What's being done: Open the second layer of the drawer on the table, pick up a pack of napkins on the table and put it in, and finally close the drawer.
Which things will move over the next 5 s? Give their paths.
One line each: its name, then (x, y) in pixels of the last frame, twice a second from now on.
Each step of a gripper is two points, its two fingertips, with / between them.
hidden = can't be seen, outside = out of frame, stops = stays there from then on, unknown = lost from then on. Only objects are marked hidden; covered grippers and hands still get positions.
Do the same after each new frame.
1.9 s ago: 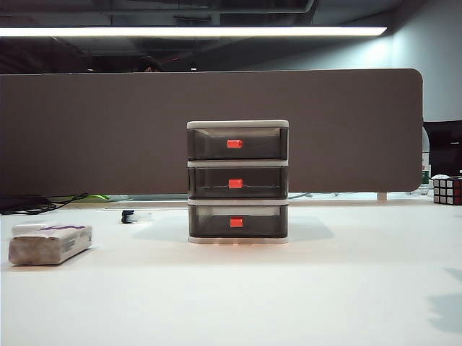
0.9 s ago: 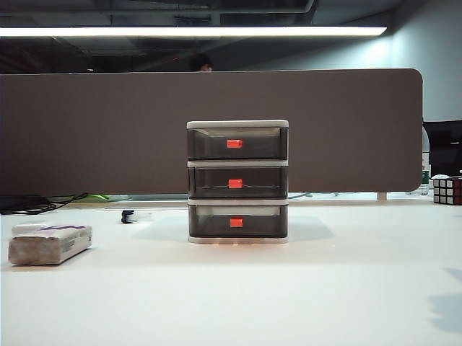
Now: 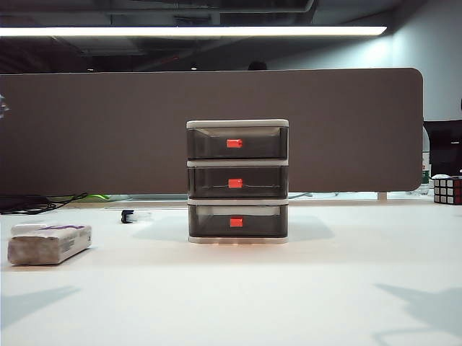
robot's left gripper: outside/(2, 101) (55, 104)/(59, 99) (161, 141)/(166, 138) (226, 135)/(236, 129) (211, 168)/(232, 164) (220, 183)/(248, 179) (217, 184)/(245, 180) (224, 191)/(251, 186) (221, 192)/(248, 188) (222, 189)/(249, 183) (229, 183)/(255, 179)
robot's right gripper: outside (449, 68)/(449, 68) (432, 41)/(432, 41) (377, 56)/(377, 56) (344, 122)/(344, 122) (309, 114)/(309, 114) (301, 123)/(301, 123) (300, 130)/(300, 130) stops

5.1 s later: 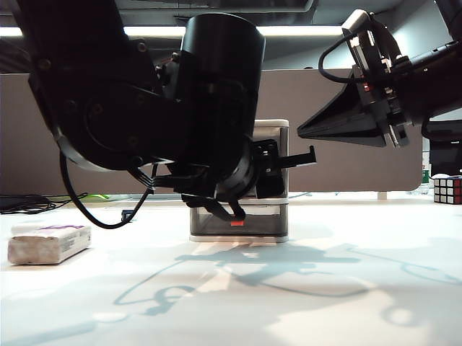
robot's left gripper: (228, 183)/(254, 179) (232, 185)/(244, 184) (236, 185)/(237, 184) (236, 187)/(238, 187) (237, 188)/(238, 188) (244, 191)/(245, 191) (235, 187)/(237, 187) (228, 192)/(256, 191) (126, 140)/(156, 144) outside/(1, 161) outside/(54, 203)
robot's right gripper: (299, 132)/(299, 132) (299, 132)/(299, 132) (298, 129)/(298, 129) (283, 148)/(283, 148) (265, 138)/(265, 138) (254, 142)/(254, 142) (253, 142)/(253, 142) (254, 143)/(254, 143) (252, 144)/(252, 144) (249, 143)/(249, 143) (248, 145)/(248, 145)

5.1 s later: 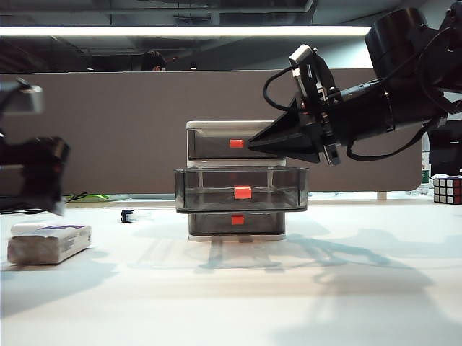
white and purple napkin pack: (51, 245) (51, 244) (55, 234) (92, 179) (189, 127) (237, 158) (249, 188) (249, 188) (249, 188) (250, 188) (237, 185)
translucent drawer with red handle: (241, 189) (241, 189) (241, 189) (241, 189) (241, 189) (241, 189) (242, 190) (242, 190) (242, 189) (243, 189) (232, 185)
robot's left gripper: outside/(60, 209) (36, 243)/(85, 243) (46, 244)/(73, 245) (82, 182)/(107, 182) (195, 112)/(214, 107) (241, 160)/(262, 158) (234, 165)/(272, 160) (214, 118)/(249, 108) (245, 183)/(246, 183) (240, 215)/(240, 215) (227, 195)/(228, 194)
robot's right gripper: (248, 145)/(248, 145) (248, 145)/(248, 145) (249, 145)/(249, 145) (247, 141)/(247, 141) (253, 73)/(253, 73) (262, 63)/(262, 63) (262, 64)/(262, 64) (261, 54)/(261, 54) (242, 92)/(242, 92) (234, 110)/(234, 110) (235, 115)/(235, 115)

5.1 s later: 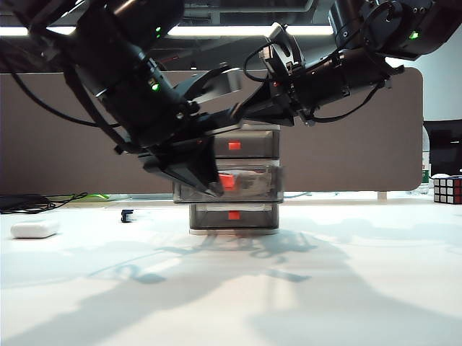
robot's left gripper: (222, 193)/(222, 193) (219, 187)/(219, 187) (220, 181)/(221, 181) (221, 181)/(222, 181) (222, 173)/(223, 173) (170, 126)/(170, 126) (28, 44)/(29, 44) outside outside outside outside
robot's right gripper: (235, 116)/(235, 116) (243, 122)/(243, 122) (246, 127)/(246, 127) (246, 129)/(246, 129) (246, 134)/(246, 134) (263, 76)/(263, 76) (357, 2)/(357, 2) (445, 9)/(445, 9) outside outside outside

